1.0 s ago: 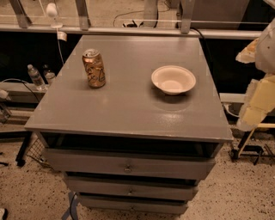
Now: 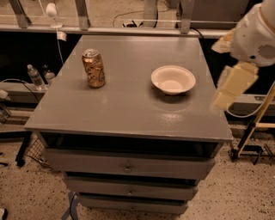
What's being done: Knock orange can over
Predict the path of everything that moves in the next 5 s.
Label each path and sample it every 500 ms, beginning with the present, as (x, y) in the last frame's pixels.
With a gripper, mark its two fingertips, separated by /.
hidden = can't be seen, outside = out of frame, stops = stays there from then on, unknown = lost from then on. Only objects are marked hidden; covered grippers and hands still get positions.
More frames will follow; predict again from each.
orange soda can: (94, 69) (94, 69) (94, 69) (94, 69) (94, 69) (94, 69) (94, 69) (94, 69) (94, 69) (92, 70) (98, 63)
robot gripper: (216, 109)/(213, 48) (183, 98)/(189, 43) (166, 93)/(175, 43) (151, 84)/(162, 40) (130, 80)/(144, 43) (110, 78)/(125, 46) (95, 75)/(112, 46) (87, 74)/(103, 46) (80, 72)/(92, 50) (79, 68)/(85, 57) (85, 64)/(90, 53)

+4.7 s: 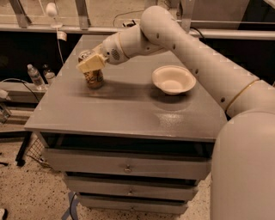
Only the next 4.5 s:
orange soda can: (91, 70) (101, 60) (105, 58) (106, 64) (104, 74) (103, 77) (102, 77) (102, 77) (103, 79) (103, 79)
robot gripper: (78, 68)/(84, 58) (88, 61)/(92, 50) (96, 65)/(96, 52) (100, 76)/(96, 60) (101, 89)/(93, 73) (100, 93)/(92, 76) (99, 94)/(91, 77) (99, 95)/(90, 77) (107, 97)/(87, 72) (118, 98)/(88, 64)

